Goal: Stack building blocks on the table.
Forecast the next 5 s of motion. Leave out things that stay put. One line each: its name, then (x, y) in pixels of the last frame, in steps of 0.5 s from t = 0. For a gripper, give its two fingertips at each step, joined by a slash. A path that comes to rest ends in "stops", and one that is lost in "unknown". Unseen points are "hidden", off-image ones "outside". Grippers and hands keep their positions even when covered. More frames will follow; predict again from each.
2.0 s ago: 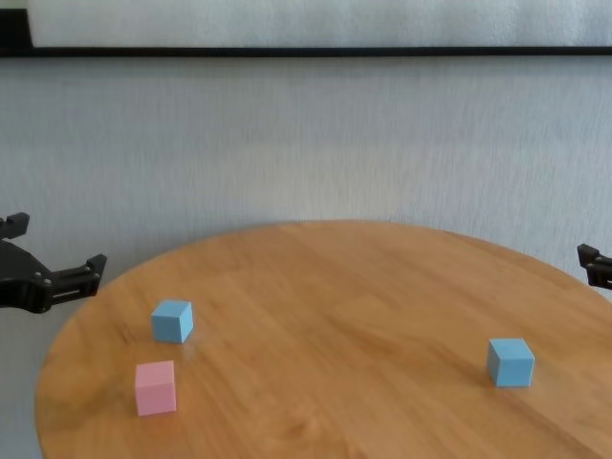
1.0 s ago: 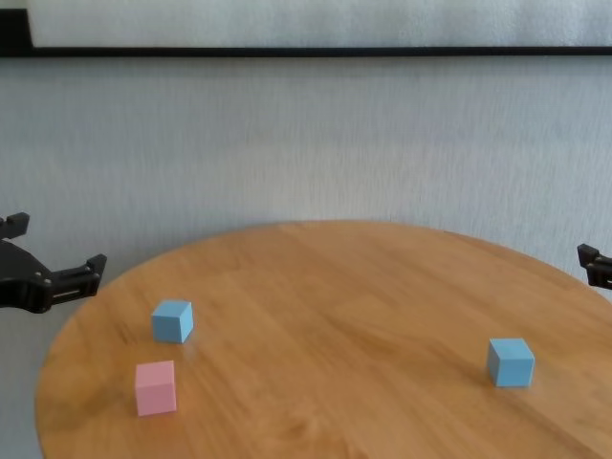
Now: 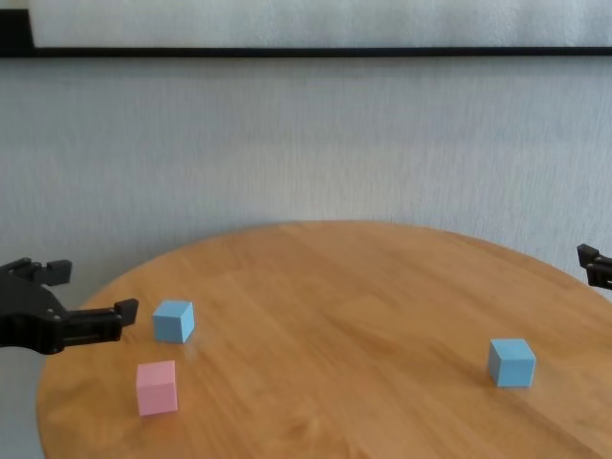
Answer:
robot's left gripper: (73, 258)/(134, 294) (116, 298)/(164, 340) (126, 316)/(167, 366) (144, 309)/(179, 361) (158, 315)/(185, 371) (156, 336)/(180, 391) (153, 345)/(179, 396) (148, 343)/(177, 391) (143, 344)/(173, 391) (142, 346)/(172, 392) (147, 350)/(171, 387)

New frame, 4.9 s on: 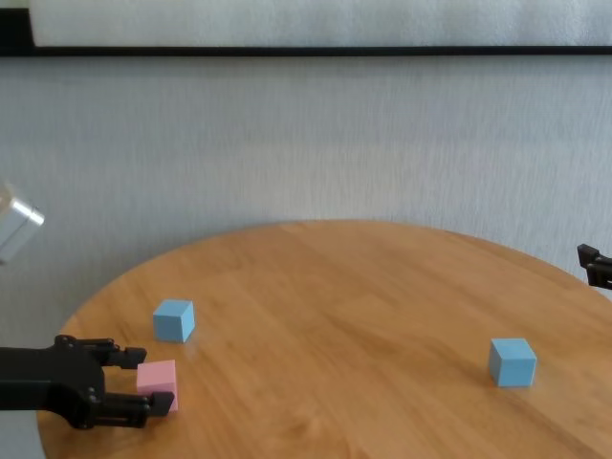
pink cube: (156, 387) (156, 382) (158, 381) (182, 359) (234, 350) (282, 352) (312, 368) (333, 383) (331, 399) (344, 405) (343, 408)
robot's left gripper: (145, 348)/(171, 388) (151, 354)/(167, 381) (155, 356)/(167, 375) (177, 339)/(189, 359) (232, 323)/(243, 344) (281, 331)/(291, 352) (309, 344)/(320, 366) (327, 357)/(338, 381) (332, 373)/(343, 397) (340, 380)/(351, 402) (342, 377)/(355, 403)

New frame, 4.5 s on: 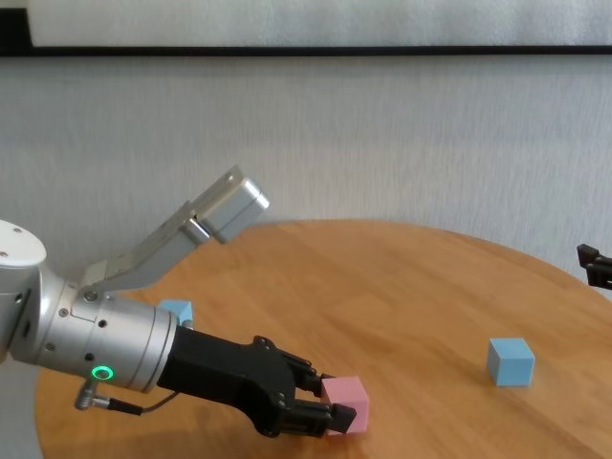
robot's left gripper: (340, 380)/(351, 402) (342, 377)/(355, 403) (339, 365)/(358, 405) (321, 327)/(352, 373) (285, 267)/(325, 310) (239, 204)/(287, 242) (196, 158)/(251, 190) (169, 132)/(228, 162) stops
robot's right gripper: (575, 251)/outside (575, 251)/outside (575, 251)/outside (575, 251)/outside (575, 251)/outside (575, 251)/outside (575, 251)/outside (575, 251)/outside (575, 251)/outside (572, 269)/outside (554, 312)/outside

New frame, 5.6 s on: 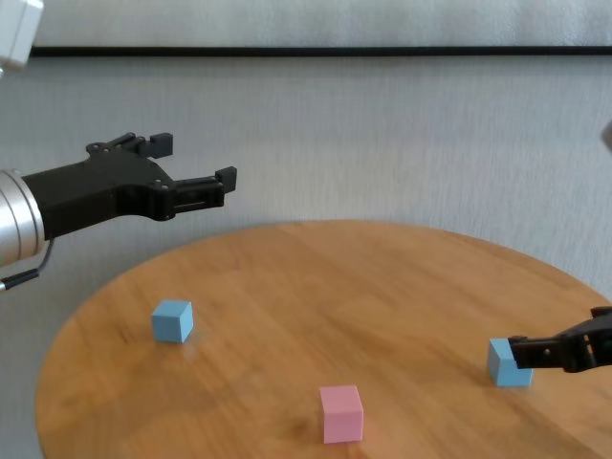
blue cube: (511, 362) (511, 362) (511, 362) (511, 362) (511, 362) (511, 362) (511, 362) (511, 362) (511, 362) (510, 360) (502, 353)
robot's right gripper: (512, 344)/(587, 321) (476, 345)/(551, 325) (462, 344)/(536, 328) (460, 354)/(534, 339) (462, 359)/(536, 346) (462, 360)/(537, 348) (461, 361)/(536, 350) (465, 361)/(530, 351) (478, 359)/(517, 353) (484, 358)/(512, 353) (479, 346)/(506, 341)

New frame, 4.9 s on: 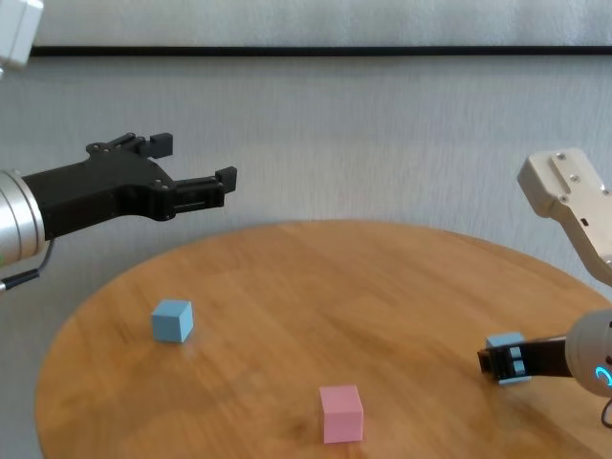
blue cube: (509, 359) (474, 331) (442, 322) (409, 327) (383, 358) (361, 379) (355, 381) (350, 380) (348, 380) (348, 377) (344, 383)
robot's right gripper: (481, 350)/(509, 345) (457, 330)/(483, 321) (418, 326)/(441, 313) (384, 336)/(406, 321) (355, 361)/(378, 346) (333, 387)/(358, 371) (325, 390)/(350, 375) (323, 388)/(348, 374) stops

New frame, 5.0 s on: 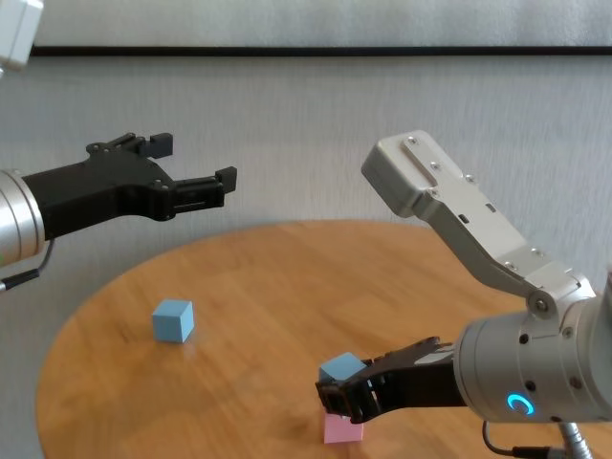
robot's right gripper: (318, 388)/(344, 375) (315, 390)/(342, 377) (315, 387)/(341, 375) (316, 380)/(342, 368) (315, 379)/(343, 366) (305, 384)/(352, 362) (294, 383)/(362, 352) (303, 341)/(375, 313) (332, 270)/(406, 242) (363, 213)/(440, 183) (386, 163)/(468, 135)

